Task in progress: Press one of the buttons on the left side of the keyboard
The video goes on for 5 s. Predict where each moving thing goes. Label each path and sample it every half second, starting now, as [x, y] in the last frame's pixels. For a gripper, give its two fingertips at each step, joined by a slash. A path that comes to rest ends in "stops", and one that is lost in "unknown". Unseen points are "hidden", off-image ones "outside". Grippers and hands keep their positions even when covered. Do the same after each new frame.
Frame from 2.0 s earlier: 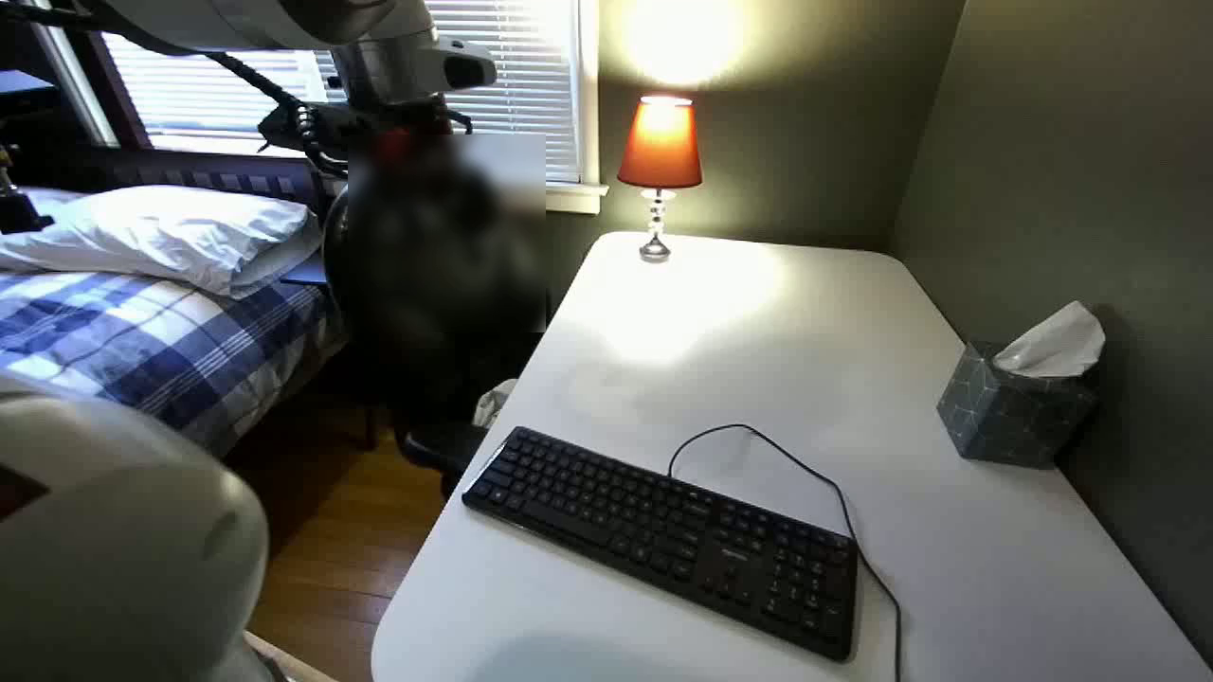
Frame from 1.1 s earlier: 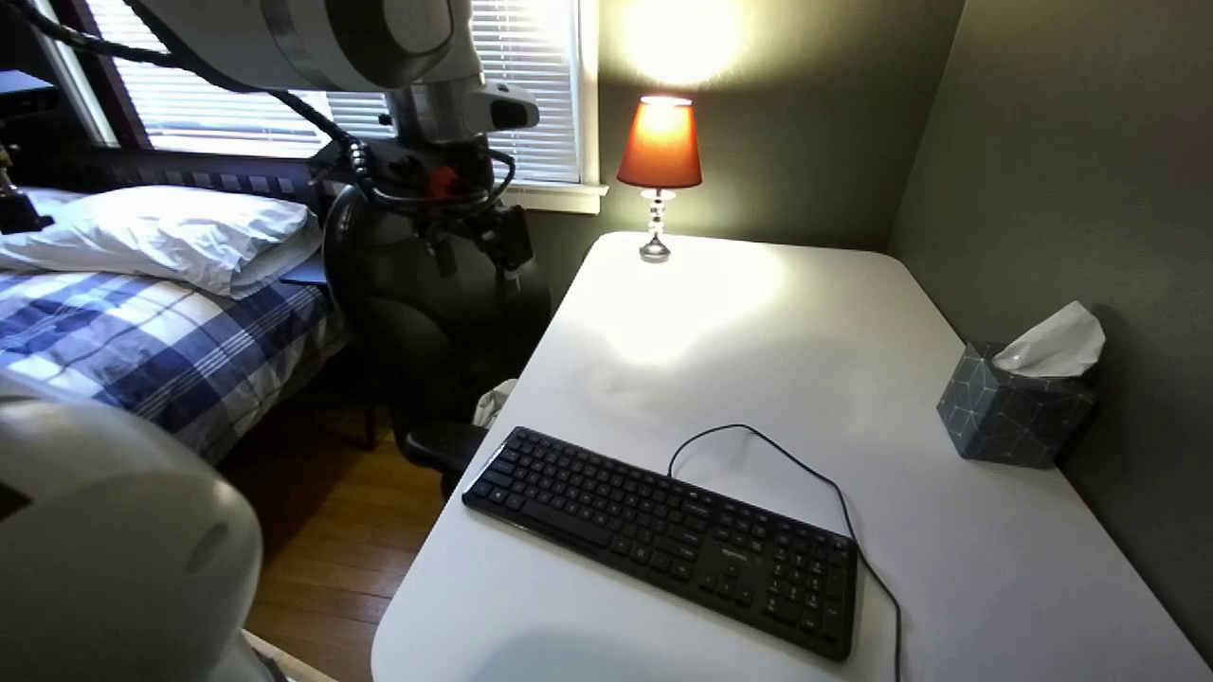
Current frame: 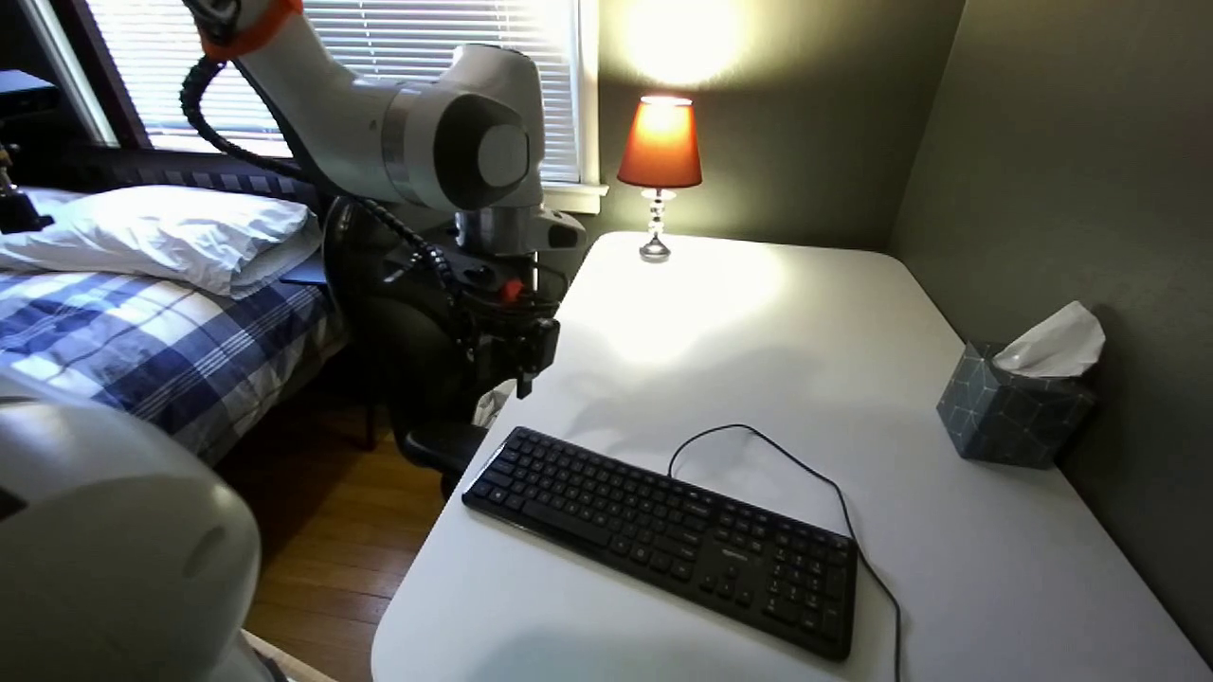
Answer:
gripper: [526, 394]/[484, 379] [514, 419]/[506, 416] [516, 433]/[515, 433] [517, 447]/[516, 446] [515, 457]/[515, 457] [514, 462]/[513, 462] [517, 466]/[516, 466] stops

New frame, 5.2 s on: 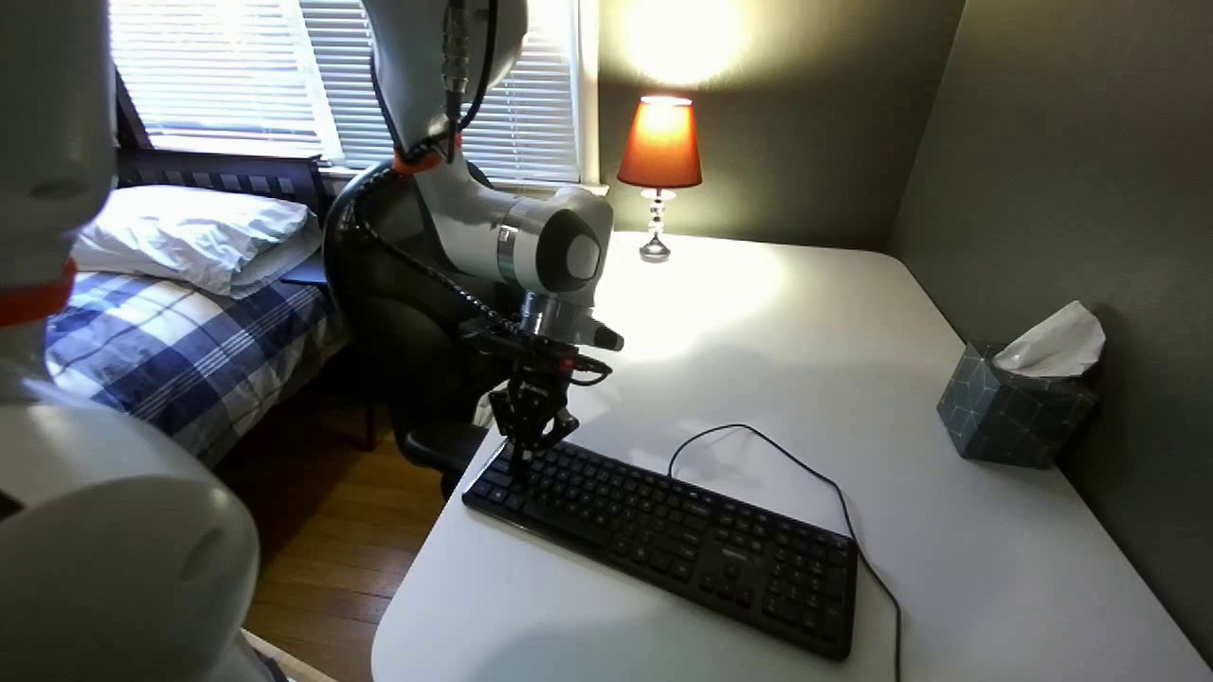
gripper: [519, 475]/[518, 475] [519, 474]/[519, 474] [519, 475]/[519, 474] [519, 474]/[519, 474] [520, 472]/[519, 472] [522, 468]/[518, 466] [540, 465]/[505, 449] [553, 453]/[499, 430] [555, 441]/[501, 419] [559, 428]/[506, 409] [558, 422]/[504, 403]

